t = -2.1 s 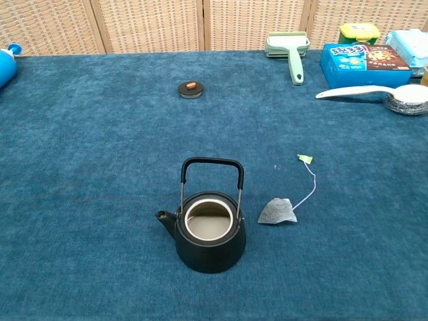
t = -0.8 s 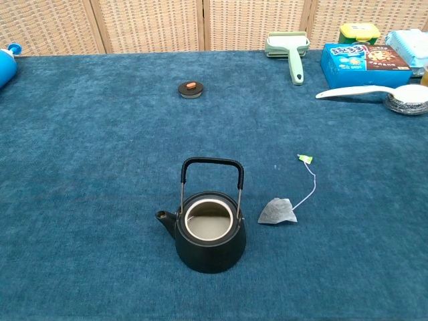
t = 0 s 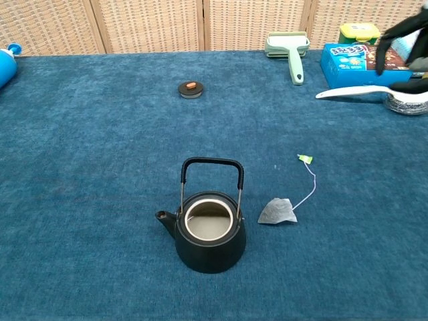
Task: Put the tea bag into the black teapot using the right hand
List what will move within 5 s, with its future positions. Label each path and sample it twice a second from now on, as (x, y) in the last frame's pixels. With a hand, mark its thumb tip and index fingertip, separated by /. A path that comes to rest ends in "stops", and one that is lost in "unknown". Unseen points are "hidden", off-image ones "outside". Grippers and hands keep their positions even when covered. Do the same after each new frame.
right robot hand: (391, 87)/(379, 74) (331, 118)/(319, 108) (318, 136)/(307, 129) (311, 150)/(301, 144) (308, 158)/(298, 151) (307, 160)/(299, 154) (308, 161)/(301, 156) (308, 163)/(303, 159) (308, 162)/(306, 159) (310, 157)/(309, 157) (315, 144)/(313, 143)

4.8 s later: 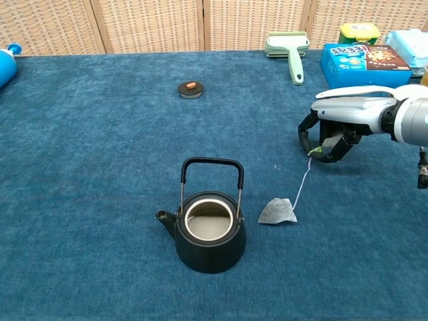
white tea bag with green tag: (278, 211) (280, 209) (288, 179) (350, 138) (342, 141) (286, 162) (276, 182) (267, 205) (265, 218) (247, 216) (228, 215)
right robot hand: (311, 154)/(310, 154) (320, 128)/(318, 128) (349, 90)/(346, 91) (360, 47)/(356, 49) (366, 22)/(361, 26) (352, 5)/(345, 7) (322, 6)/(314, 10) (282, 53)/(274, 61) (248, 92)/(243, 100) (236, 95)/(231, 102) (225, 106)/(220, 113)

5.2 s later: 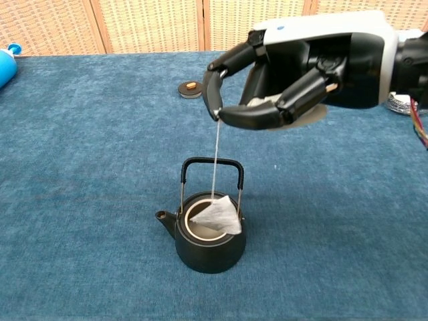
right robot hand: (220, 114)/(216, 120) (242, 149)/(239, 154) (285, 165)/(280, 168) (320, 175)/(298, 176) (330, 184)/(275, 181) (322, 189)/(256, 196) (303, 199)/(234, 197) (288, 214)/(224, 210) (278, 226)/(217, 221) (274, 229)/(214, 225) (286, 221)/(226, 216)

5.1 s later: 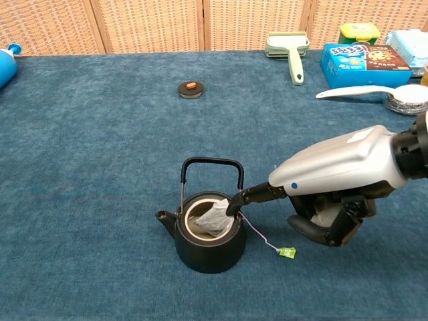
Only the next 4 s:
white tea bag with green tag: (215, 219) (211, 224) (215, 228) stops
right robot hand: (288, 219)/(228, 215) (278, 229)/(219, 223) (275, 231)/(215, 225) (287, 200)/(220, 192) (332, 122)/(267, 121) (408, 78)/(352, 71) (427, 75)/(395, 68) outside outside

